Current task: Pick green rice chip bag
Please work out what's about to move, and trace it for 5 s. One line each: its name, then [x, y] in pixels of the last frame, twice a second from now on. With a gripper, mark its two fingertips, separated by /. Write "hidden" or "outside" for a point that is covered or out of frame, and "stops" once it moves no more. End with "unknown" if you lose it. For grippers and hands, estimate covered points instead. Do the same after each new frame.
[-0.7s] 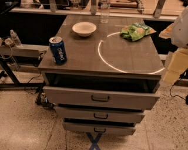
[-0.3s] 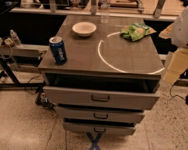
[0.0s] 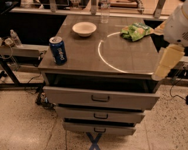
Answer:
green rice chip bag: [137, 31] [137, 31] [137, 31] [137, 31] [137, 31] [137, 31] [137, 32] [137, 31] [137, 30] [135, 30] [131, 31]
robot gripper: [156, 78]/[152, 32] [141, 59]/[142, 19] [135, 52]/[139, 14] [135, 50]/[140, 12] [134, 44]/[143, 12] [133, 39]/[144, 15] [128, 39]/[136, 22] [125, 37]/[132, 26] [128, 36]/[132, 29] [128, 37]/[131, 31] [125, 37]/[128, 31]

